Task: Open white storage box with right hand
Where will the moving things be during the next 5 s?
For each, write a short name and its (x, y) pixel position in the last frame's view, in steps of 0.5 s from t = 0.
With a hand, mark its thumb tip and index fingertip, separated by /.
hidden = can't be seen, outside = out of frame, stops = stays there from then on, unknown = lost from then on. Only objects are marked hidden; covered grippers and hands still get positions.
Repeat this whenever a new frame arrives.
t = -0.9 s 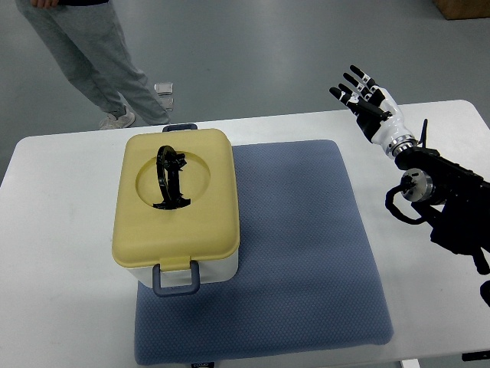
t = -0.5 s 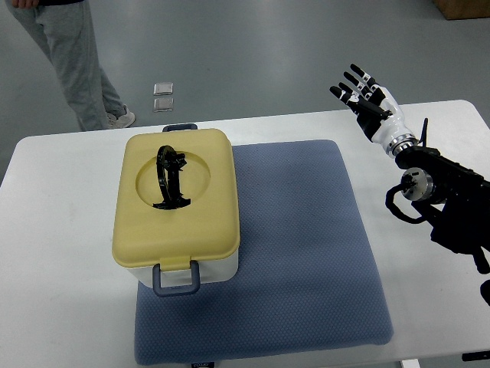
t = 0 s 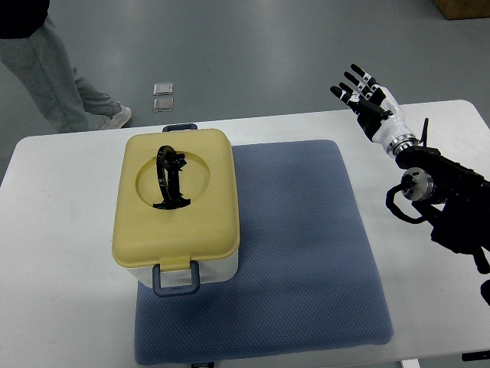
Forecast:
yellow lid with black handle: (177, 197) (177, 197) (177, 197) (177, 197) (177, 197) (177, 197) (177, 197) (177, 198) (178, 198) (181, 177) (218, 120)
white and black robot hand: (350, 103)/(332, 89) (312, 92)/(296, 60) (273, 80)/(259, 31) (229, 117)/(182, 69) (194, 172)/(122, 142) (183, 185)/(125, 172) (180, 176)/(143, 176) (177, 172)/(153, 178) (175, 169)/(153, 176) (180, 144)/(157, 149) (228, 81)/(206, 79)

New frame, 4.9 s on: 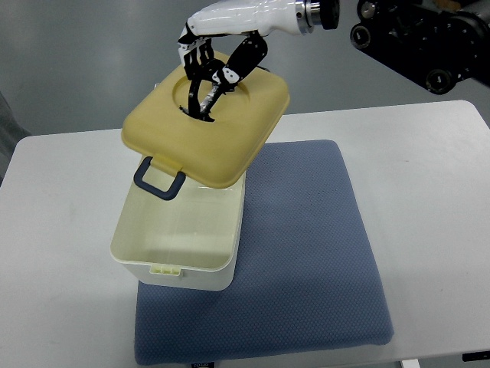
yellow lid with black handle: (206, 120) (273, 123) (325, 130) (318, 153) (310, 175) (305, 194) (303, 196) (302, 199) stops
white and black robot hand: (214, 80)/(192, 78) (285, 87)/(264, 83) (339, 98)/(319, 93) (325, 123)/(306, 118) (311, 147)/(293, 144) (299, 162)/(282, 156) (293, 139)/(280, 116) (287, 115)/(277, 76) (297, 101)/(287, 59) (331, 101)/(315, 76) (358, 102)/(338, 89)
human hand: outside outside outside outside outside (0, 79)/(3, 87) (1, 76)/(4, 84) (1, 74)/(5, 81) (15, 71)/(20, 79) (49, 70)/(54, 76) (77, 69)/(81, 74)

